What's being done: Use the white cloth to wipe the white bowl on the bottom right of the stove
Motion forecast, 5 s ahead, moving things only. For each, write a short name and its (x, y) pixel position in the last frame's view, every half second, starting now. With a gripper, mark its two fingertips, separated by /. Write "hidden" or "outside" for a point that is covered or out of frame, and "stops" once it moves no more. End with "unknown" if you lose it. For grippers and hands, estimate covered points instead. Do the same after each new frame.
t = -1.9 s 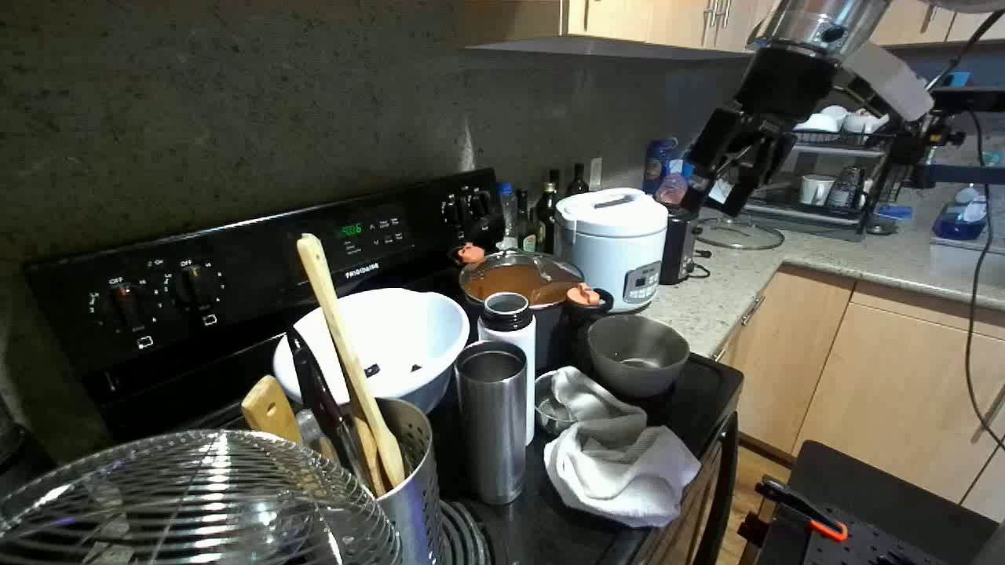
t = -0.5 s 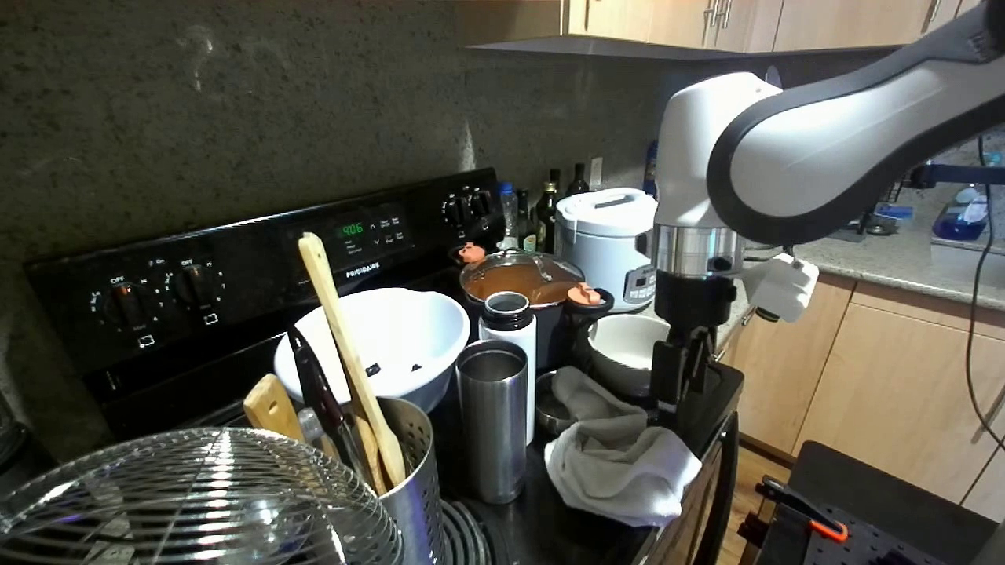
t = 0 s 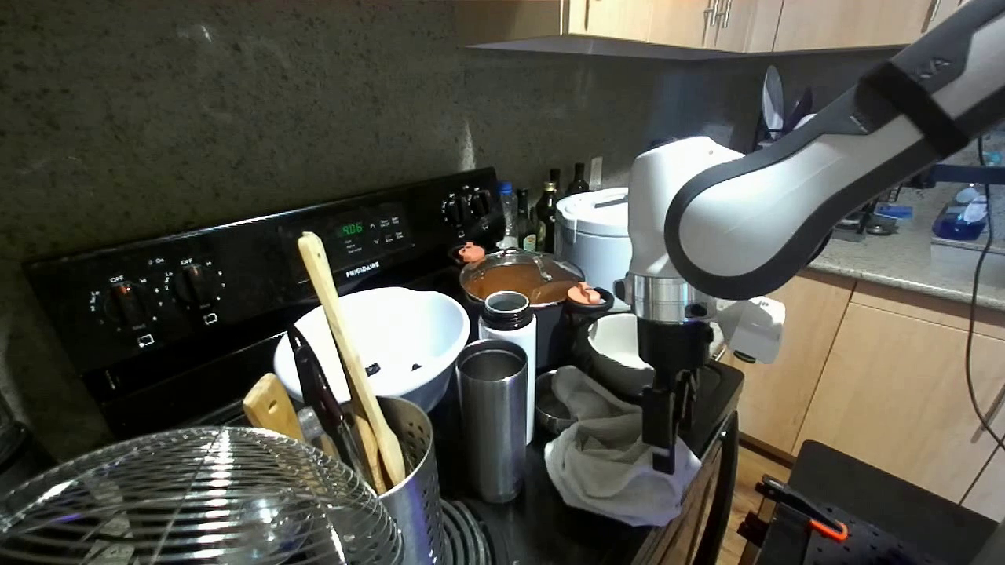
white cloth: (619, 455) (619, 455) (619, 455) (633, 449) (649, 408) (646, 386) (641, 392) (637, 400) (633, 406) stops
gripper: (681, 429)/(664, 468) (673, 460)/(663, 492) (653, 464)/(650, 472) (690, 440)/(689, 442) (691, 320)/(690, 322) (688, 282)/(686, 284) (660, 327)/(659, 329) (655, 341)/(653, 343) (653, 364)/(651, 365) (638, 355)/(635, 356) (646, 355)/(644, 357)

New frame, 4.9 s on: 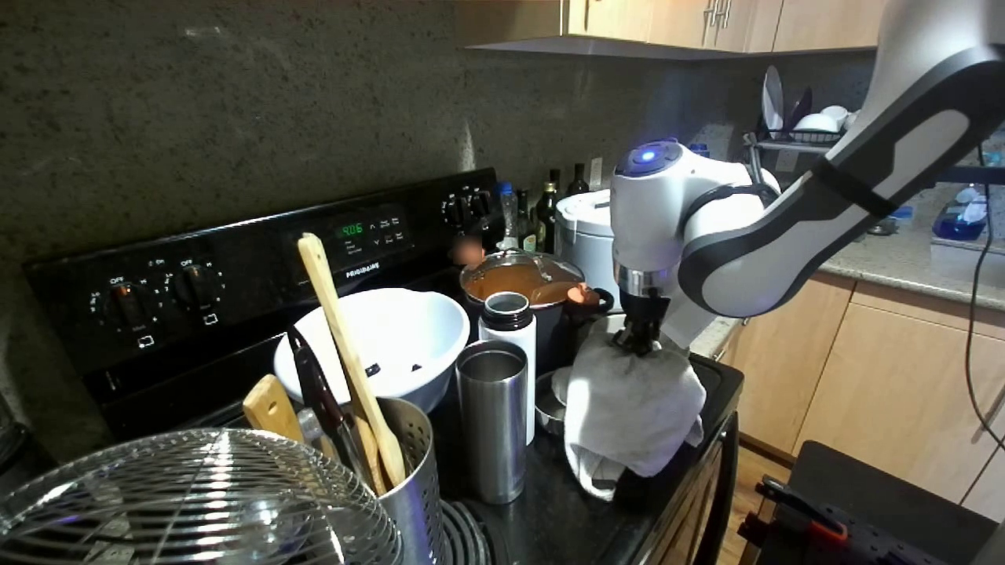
gripper: (646, 352)/(644, 354) (633, 367)/(631, 368) (631, 356)/(629, 358) (639, 357)/(638, 359) (632, 361)/(630, 363) (636, 341)/(634, 343) (648, 337)/(646, 339) (659, 354)/(657, 356) (649, 365)/(647, 367) (622, 360)/(620, 362) (626, 341)/(624, 343)

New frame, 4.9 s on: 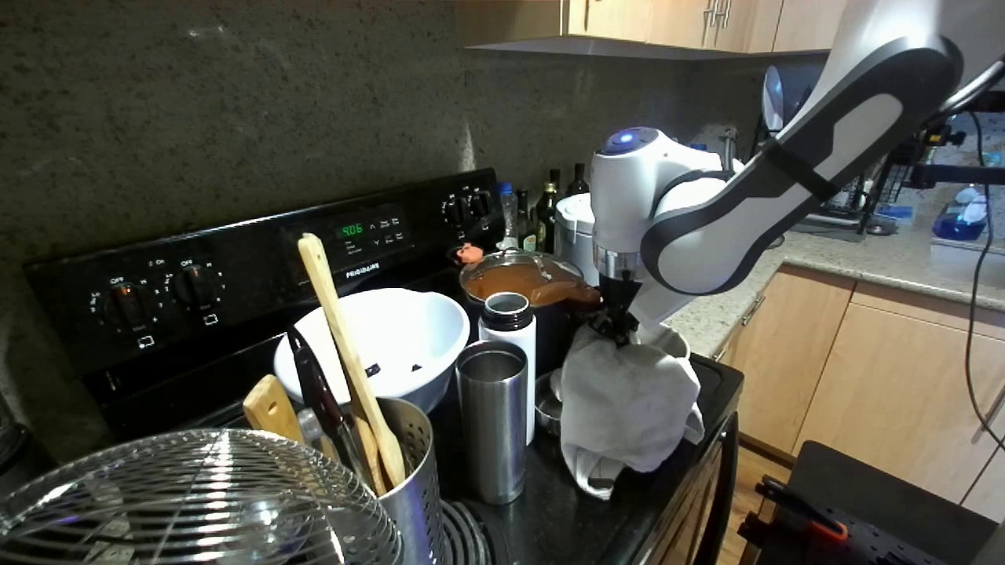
white cloth: (627, 405) (627, 402) (628, 403) (630, 403) (629, 403) (630, 402) (630, 399) (629, 394) (620, 418) (612, 454) (609, 470)
gripper: (625, 343)/(623, 345) (631, 332)/(629, 334) (652, 332)/(650, 334) (660, 353)/(658, 355) (649, 363)/(647, 365) (651, 341)/(648, 343) (661, 308)/(659, 310) (636, 294)/(634, 296) (625, 334)/(623, 336) (603, 401)/(601, 403) (593, 441)/(591, 447)

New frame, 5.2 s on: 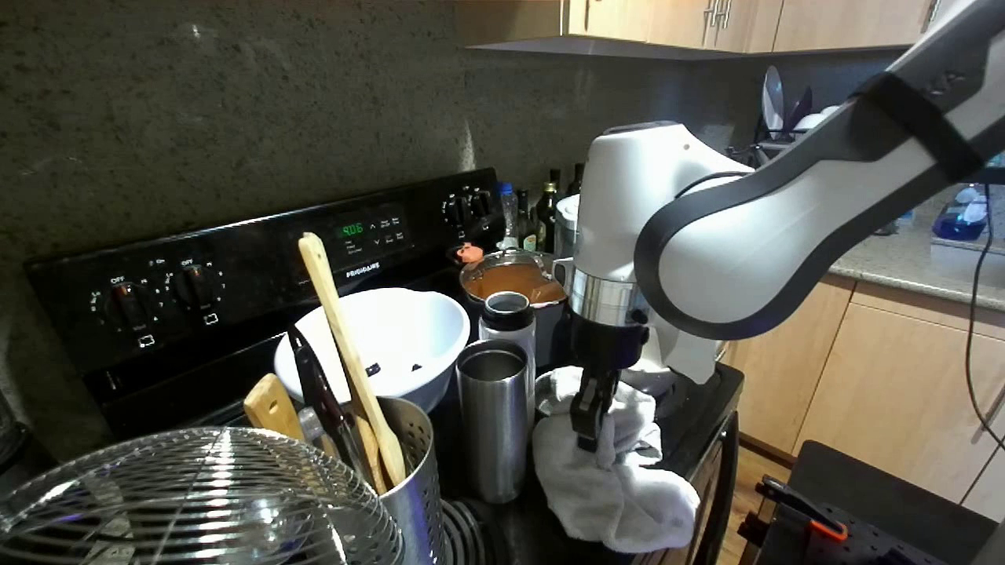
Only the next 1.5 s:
gripper: (594, 428)/(587, 445) (600, 382)/(581, 423) (623, 296)/(600, 332) (635, 208)/(606, 231)

